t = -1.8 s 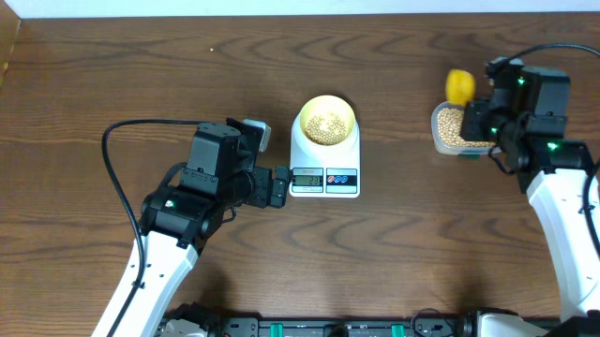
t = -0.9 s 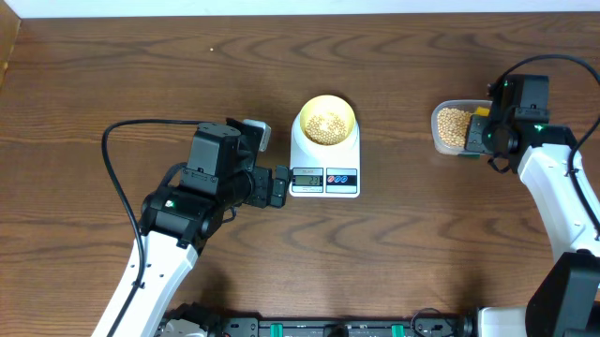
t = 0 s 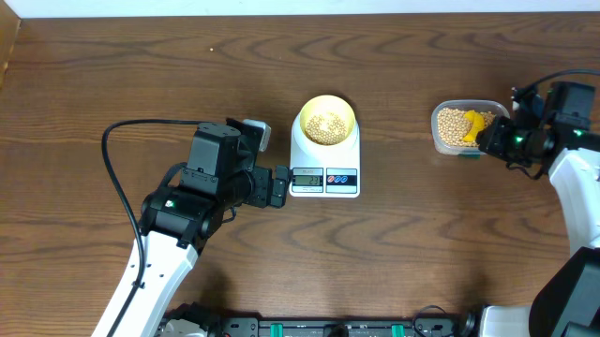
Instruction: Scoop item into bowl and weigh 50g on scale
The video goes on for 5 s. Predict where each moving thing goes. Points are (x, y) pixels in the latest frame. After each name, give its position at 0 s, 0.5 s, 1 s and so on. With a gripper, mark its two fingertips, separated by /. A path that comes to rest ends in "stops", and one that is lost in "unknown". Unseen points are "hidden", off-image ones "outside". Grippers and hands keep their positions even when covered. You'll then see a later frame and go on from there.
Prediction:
yellow plastic scoop: (475, 127) (474, 129) (478, 129) (490, 125) (504, 119) (506, 114) (495, 111) (470, 107) (441, 96) (409, 92) (376, 93)
robot's right gripper: (480, 136)/(480, 136) (481, 143)/(481, 143) (487, 143)/(487, 143) (505, 140)/(505, 140) (528, 139)/(528, 139) (527, 135)/(527, 135) (520, 131)/(520, 131) (493, 128)/(493, 128) (469, 116)/(469, 116) (424, 99)/(424, 99) (385, 97)/(385, 97)

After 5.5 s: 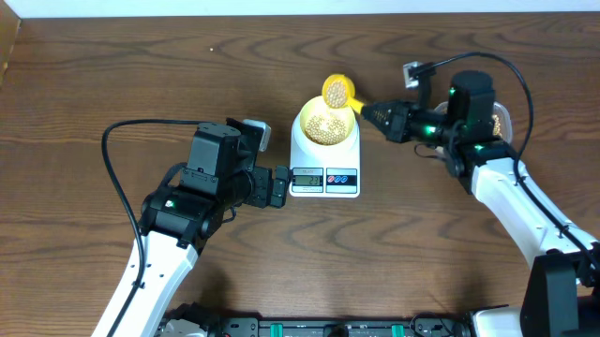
yellow plastic scoop: (342, 95) (332, 101) (337, 106) (344, 102) (344, 102) (338, 105) (336, 105) (337, 105) (337, 105) (337, 103) (337, 100)

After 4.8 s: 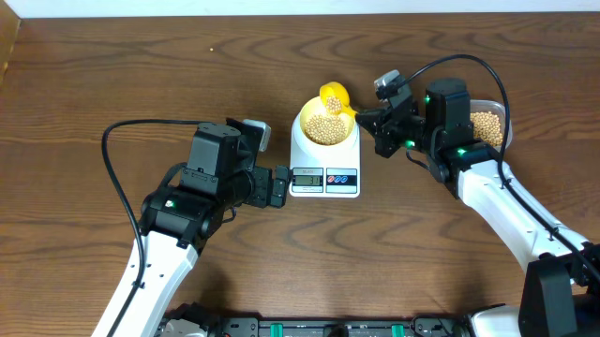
yellow plastic scoop: (337, 100) (337, 100) (338, 105) (338, 110) (336, 112) stops

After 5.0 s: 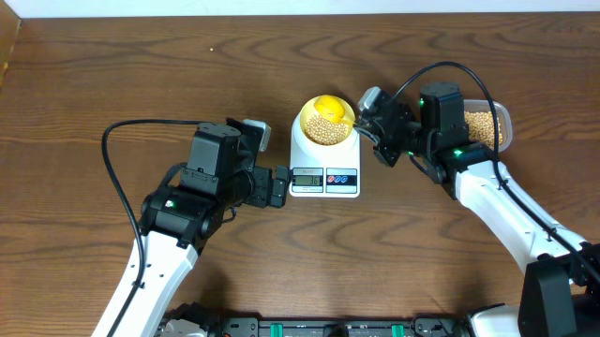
yellow plastic scoop: (333, 110) (375, 91) (417, 72) (469, 75) (512, 118) (509, 120) (487, 123) (469, 125) (464, 126) (465, 128) (468, 129)
robot's right gripper: (356, 125)/(356, 125) (355, 117)/(355, 117) (368, 110)/(368, 110) (488, 99)/(488, 99) (521, 142)/(521, 142) (507, 135)/(507, 135) (485, 140)/(485, 140) (463, 138)/(463, 138) (461, 137)/(461, 137) (467, 139)/(467, 139) (476, 139)/(476, 139)

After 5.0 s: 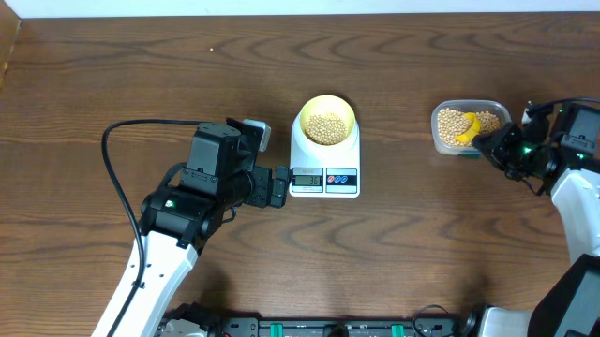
yellow plastic scoop: (468, 129) (474, 132) (481, 131) (482, 128) (480, 123) (458, 113) (433, 102) (422, 94) (382, 82) (364, 80) (350, 83)
robot's right gripper: (476, 139)/(476, 139) (487, 143)/(487, 143) (494, 142)/(494, 142) (498, 141)/(498, 141) (500, 137)/(500, 137) (489, 129)/(489, 129) (456, 118)/(456, 118) (442, 108)/(442, 108) (404, 95)/(404, 95) (381, 95)/(381, 95) (369, 99)/(369, 99)

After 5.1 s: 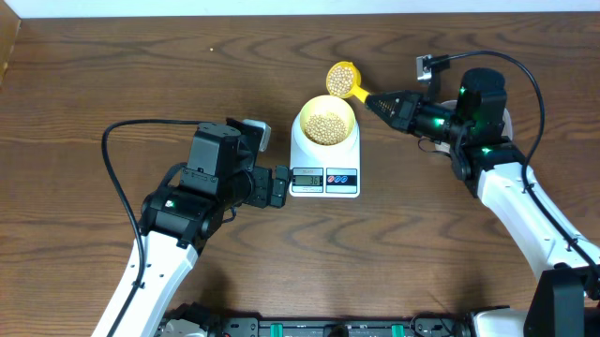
yellow plastic scoop: (348, 83) (344, 86) (339, 94) (335, 98) (337, 98) (340, 100) (341, 101) stops
robot's right gripper: (367, 100)/(367, 100) (364, 103)/(364, 103) (360, 110)/(360, 110) (353, 114)/(353, 114) (355, 113)/(355, 113) (358, 114)/(358, 114) (359, 116)/(359, 116) stops

